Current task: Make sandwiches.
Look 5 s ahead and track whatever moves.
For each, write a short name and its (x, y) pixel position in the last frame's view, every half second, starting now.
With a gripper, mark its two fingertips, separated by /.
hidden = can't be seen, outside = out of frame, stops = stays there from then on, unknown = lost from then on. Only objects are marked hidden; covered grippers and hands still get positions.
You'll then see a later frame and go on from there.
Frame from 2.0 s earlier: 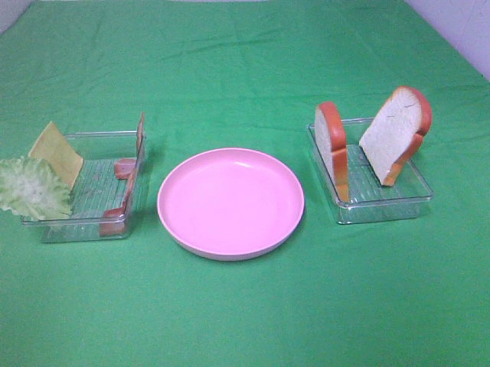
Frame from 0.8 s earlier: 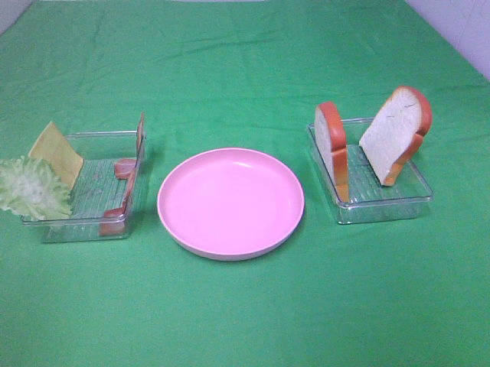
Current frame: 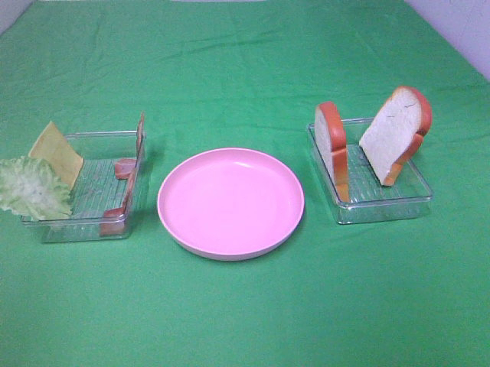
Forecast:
bread slice: (332, 151) (332, 151) (332, 151) (332, 151) (332, 151) (332, 151) (332, 151) (334, 152) (337, 135) (328, 90) (262, 137)
right gripper: outside outside outside (397, 50)/(447, 63) (377, 66)/(425, 77) (339, 97)/(385, 102) (308, 125)/(350, 124) (317, 130)/(348, 128) (326, 115)/(349, 111) (321, 65)/(346, 62) (263, 110)/(286, 113)

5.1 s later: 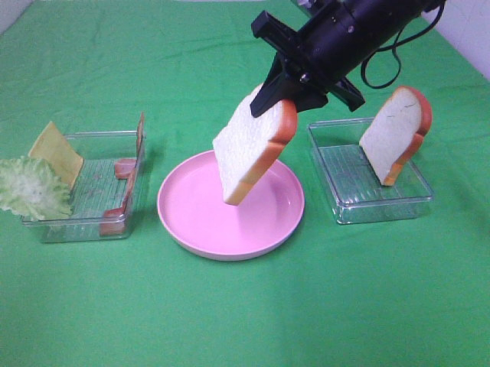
bread slice: (253, 144) (239, 153) (233, 167) (229, 181) (226, 194) (233, 201) stops
right gripper: (255, 115)/(278, 119) (242, 128)/(264, 135) (232, 140)/(264, 154) (223, 152)/(267, 172) (220, 161)/(274, 185) (257, 157)/(309, 166) (325, 130)/(386, 125) outside outside outside outside

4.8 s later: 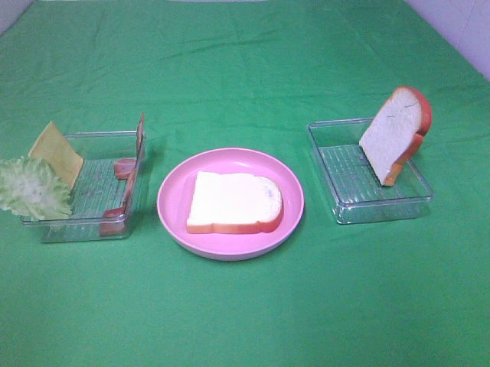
green lettuce leaf: (32, 188) (32, 188) (32, 188) (32, 188) (32, 188) (32, 188) (32, 188) (36, 184) (52, 143) (106, 88) (209, 103)
left gripper: outside outside outside outside outside (0, 197)/(40, 190) (18, 192)/(31, 189) (29, 185)/(34, 181) (46, 141)/(51, 137) (101, 86)/(105, 80) (205, 102)/(209, 95)

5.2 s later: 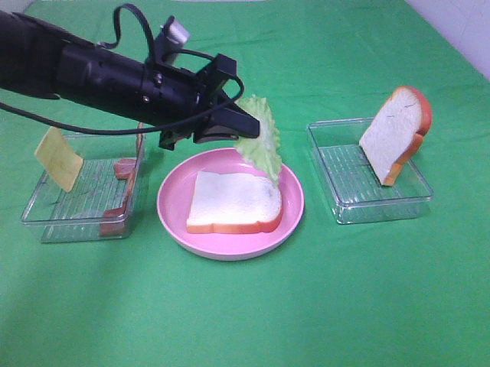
green lettuce leaf: (258, 138) (258, 181) (251, 188) (243, 192) (239, 196) stops
left gripper: (256, 138)/(260, 131) (256, 182)/(260, 176) (236, 191)/(240, 186) (220, 190)/(238, 182) (203, 183)/(250, 172) (182, 134)/(230, 125) (116, 84)/(173, 84) (80, 84)/(137, 86) (92, 112)/(145, 113) (113, 134)/(162, 134) (124, 142)/(155, 143)

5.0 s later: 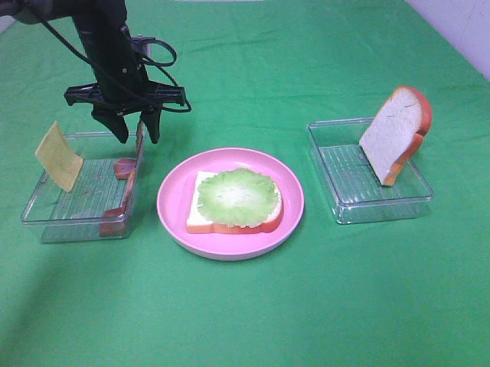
bacon strip: (133, 151) (133, 151) (144, 127) (196, 92) (262, 98) (288, 140) (278, 163) (256, 182) (245, 182) (241, 185) (237, 188)
left gripper: (124, 142)/(155, 143) (138, 139)/(145, 139) (149, 111)/(154, 111) (186, 73)/(193, 73) (255, 78)/(261, 75) (286, 122)/(293, 119) (272, 149)/(279, 146) (237, 165)/(243, 163) (219, 154)/(230, 154) (194, 127)/(224, 132) (169, 99)/(217, 109)

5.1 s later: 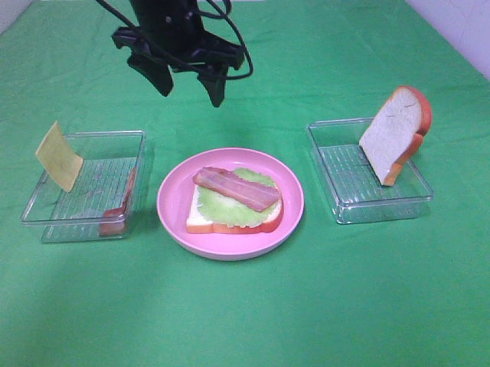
bacon strip: (120, 207) (120, 207) (120, 207) (120, 207) (120, 207) (120, 207) (118, 207) (117, 206) (175, 139) (236, 151) (252, 181)
left gripper: (165, 96)/(217, 106) (93, 122)/(152, 128) (77, 164)/(141, 170) (93, 180)/(150, 185) (103, 187)/(146, 190) (114, 193)/(142, 195) (124, 193)/(132, 194) (123, 191)/(129, 193) (173, 126)/(178, 125) (225, 136)/(231, 133) (239, 169)/(245, 165)

